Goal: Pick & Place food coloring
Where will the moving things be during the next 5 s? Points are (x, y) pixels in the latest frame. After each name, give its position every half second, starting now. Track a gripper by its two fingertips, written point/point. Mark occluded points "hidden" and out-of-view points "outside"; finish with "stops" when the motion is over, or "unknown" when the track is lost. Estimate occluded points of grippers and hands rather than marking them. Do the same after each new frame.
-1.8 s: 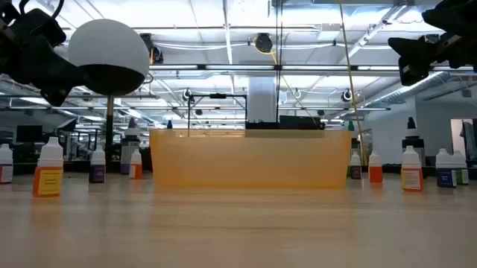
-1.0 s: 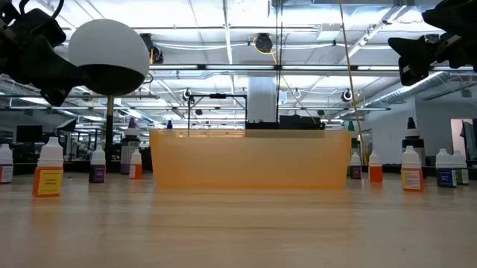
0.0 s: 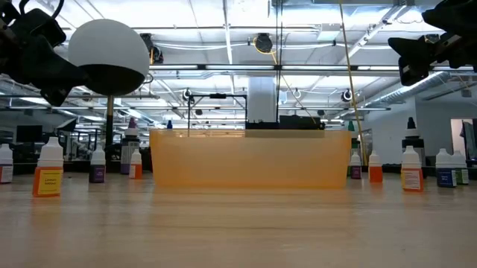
robot's right gripper: (417, 34)/(389, 56) (417, 34)/(389, 56) (417, 34)/(389, 56) (417, 34)/(389, 56) (417, 34)/(389, 55) (414, 2)/(388, 30) outside/(376, 22) outside outside outside outside

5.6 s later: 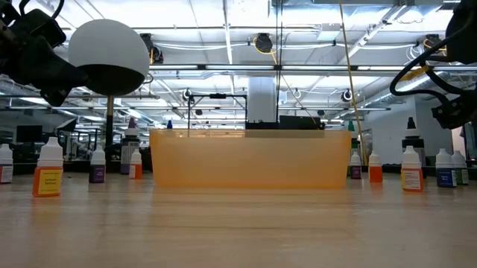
small dark food coloring bottle: hidden (356, 57) (307, 56) hidden hidden hidden hidden hidden hidden hidden hidden
robot's right gripper: outside (396, 92)/(397, 96) (279, 42)/(280, 45) (283, 124)/(283, 125) (292, 176)/(292, 176) (291, 178)/(293, 177) (312, 119)/(318, 123) (442, 99)/(448, 99) (467, 153)/(475, 151) (450, 157)/(457, 154) (462, 182)/(470, 178)

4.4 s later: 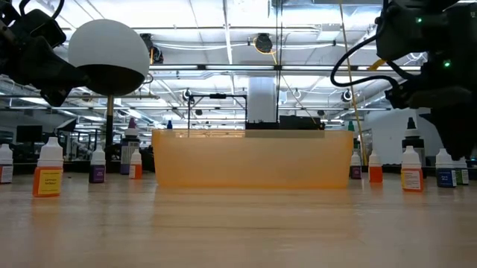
small green food coloring bottle: (459, 168) (459, 168) (460, 168) (459, 166) (402, 122) (307, 70) hidden hidden hidden hidden hidden
robot's right gripper: (455, 157)/(463, 154) (462, 180)/(470, 176) (454, 182)/(463, 179) (457, 181)/(460, 180) (400, 130)/(402, 130) (300, 79)/(301, 80) (294, 156)/(294, 155) (295, 179)/(295, 178) (292, 176)/(292, 173) (284, 162)/(285, 160) (280, 130)/(281, 132)

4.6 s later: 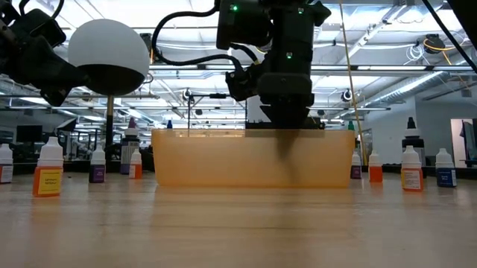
small orange-red food coloring bottle: (375, 167) (375, 167) (375, 167) (375, 167) (375, 167) (375, 167) (375, 167) (375, 167) (359, 137) (299, 63) (273, 93)
robot's right gripper: (283, 162)/(284, 160) (281, 112)/(283, 115) (363, 90)/(365, 93) (382, 151)/(385, 148) (369, 166)/(374, 164) (366, 168)/(371, 166) (372, 179)/(376, 177) (371, 179)/(375, 177) (356, 162)/(356, 161) (285, 62)/(286, 64) (264, 95)/(264, 96)

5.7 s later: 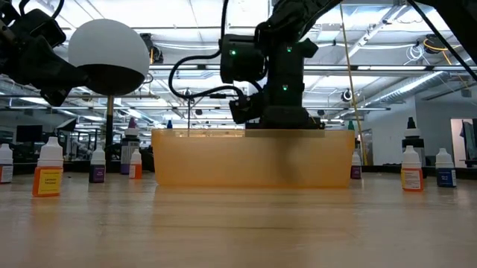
robot's right gripper: (281, 178)/(281, 177) (276, 175)/(277, 174) (275, 123)/(278, 128) (327, 103)/(331, 103) (355, 146)/(360, 144) (354, 165)/(359, 163) (350, 171)/(356, 170) (349, 172)/(355, 170) (349, 172)/(355, 170) (351, 175)/(357, 173) (352, 175)/(357, 173)

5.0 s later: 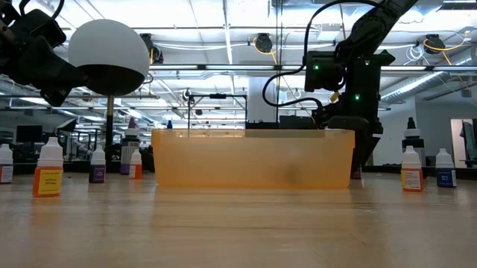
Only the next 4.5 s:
translucent orange bin: (253, 159) (253, 159) (236, 159) (236, 159) (236, 159) (238, 158) (240, 158) stops
small purple food coloring bottle: (356, 165) (357, 165) (315, 109) (303, 103) (288, 118) hidden hidden hidden hidden hidden
robot's right gripper: (352, 175)/(357, 173) (353, 171)/(355, 170) (306, 109)/(307, 110) (302, 105)/(303, 106) (288, 137)/(288, 137) (293, 168)/(293, 168) (299, 174)/(300, 173) (304, 134)/(308, 138) (405, 107)/(406, 111) (445, 163)/(447, 161)

